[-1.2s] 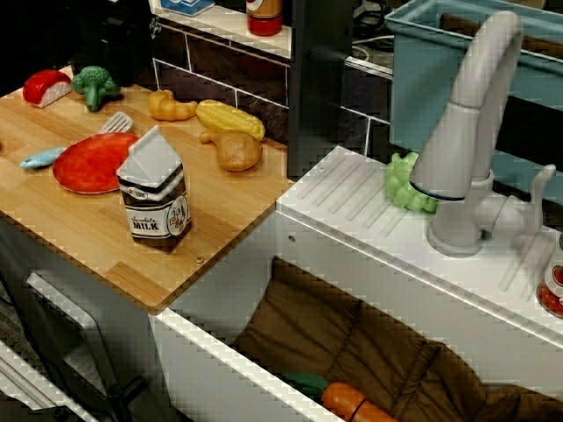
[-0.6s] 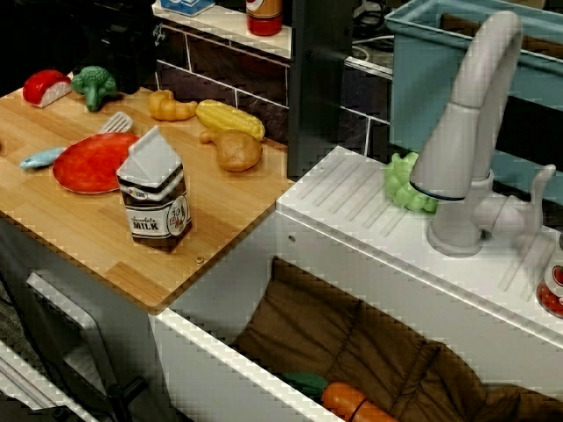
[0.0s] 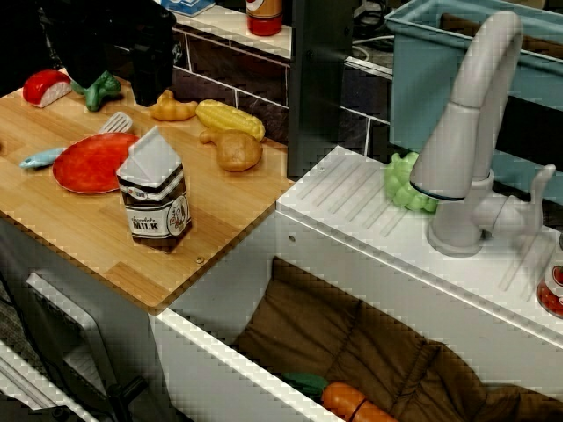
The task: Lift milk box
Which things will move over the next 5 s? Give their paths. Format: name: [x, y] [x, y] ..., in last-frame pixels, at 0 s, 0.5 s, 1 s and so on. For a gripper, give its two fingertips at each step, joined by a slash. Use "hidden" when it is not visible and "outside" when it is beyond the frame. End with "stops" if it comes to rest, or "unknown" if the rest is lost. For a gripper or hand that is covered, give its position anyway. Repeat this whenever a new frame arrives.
chocolate milk carton: [155, 192] [155, 192] [155, 192] [158, 194] [162, 198] [161, 200] [161, 201] [161, 199] [160, 186] [158, 162] [156, 132]
black robot gripper: [85, 86]/[146, 105] [104, 119]/[161, 138] [120, 145]/[175, 164] [126, 158]/[180, 176] [129, 170]/[183, 188] [128, 175]/[183, 193] [128, 177]/[182, 195] [128, 174]/[182, 192] [125, 160]/[181, 178] [121, 135]/[179, 153] [115, 103]/[178, 121]

